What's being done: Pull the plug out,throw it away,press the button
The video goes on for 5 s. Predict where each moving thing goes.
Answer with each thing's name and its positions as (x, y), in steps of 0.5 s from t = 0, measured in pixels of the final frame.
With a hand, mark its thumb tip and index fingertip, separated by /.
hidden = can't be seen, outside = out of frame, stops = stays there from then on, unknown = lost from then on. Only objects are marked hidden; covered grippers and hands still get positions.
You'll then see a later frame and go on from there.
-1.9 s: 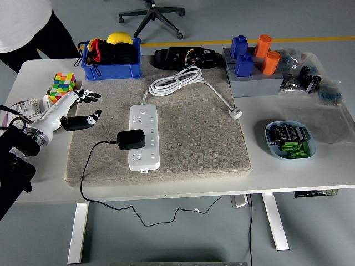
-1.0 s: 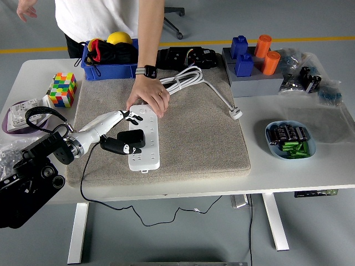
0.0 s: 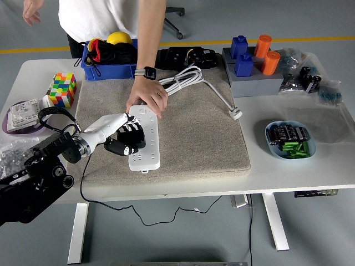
black power adapter plug: (131, 139) (132, 138) (135, 134) (130, 120) (117, 116) (110, 120) (104, 122) stops
white and black robot hand: (137, 151)/(140, 130) (139, 149)/(142, 128) (141, 146)/(144, 124) (137, 132)/(139, 111) (124, 127)/(125, 108) (117, 131)/(119, 112) (115, 132)/(117, 106) (130, 120)/(133, 91) (139, 105)/(145, 100) (144, 106)/(152, 109) (140, 104)/(147, 110)
human hand with watch on the right: (127, 111)/(160, 117) (127, 110)/(160, 117) (127, 108)/(154, 120) (130, 104)/(153, 120) (129, 108)/(159, 117) (129, 107)/(160, 118) (129, 106)/(160, 120) (129, 106)/(160, 120) (138, 104)/(161, 115) stops
human hand on the left: (26, 17)/(32, 25) (31, 20)/(36, 29) (32, 19)/(37, 29) (33, 20)/(38, 30) (34, 21)/(40, 30) (37, 23)/(43, 32) (40, 25)/(46, 34) (41, 27)/(47, 35) (39, 27)/(45, 35) (40, 30)/(46, 39) (43, 30)/(48, 38)

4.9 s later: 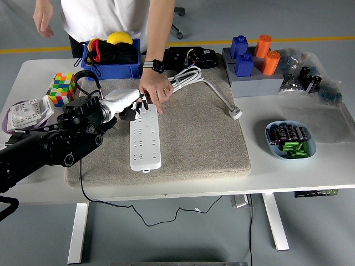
white and black robot hand: (140, 104)/(148, 109) (139, 105)/(145, 111) (137, 106)/(144, 112) (137, 104)/(143, 110) (129, 95)/(136, 99) (110, 97)/(113, 87) (87, 96)/(84, 81) (68, 96)/(63, 81) (62, 98)/(58, 84) stops
human hand with watch on the right: (140, 102)/(161, 113) (139, 102)/(161, 113) (139, 102)/(160, 113) (140, 102)/(161, 113) (138, 103)/(160, 113) (145, 52)/(158, 57) outside outside outside outside outside
human hand on the left: (43, 30)/(48, 38) (42, 30)/(48, 38) (42, 32)/(48, 39) (43, 33)/(50, 40) (48, 32)/(57, 40) outside outside outside outside outside outside

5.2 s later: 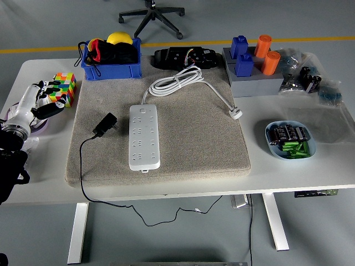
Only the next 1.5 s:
white and black robot hand: (64, 96)/(60, 83) (68, 98)/(65, 85) (72, 93)/(69, 80) (75, 96)/(73, 84)

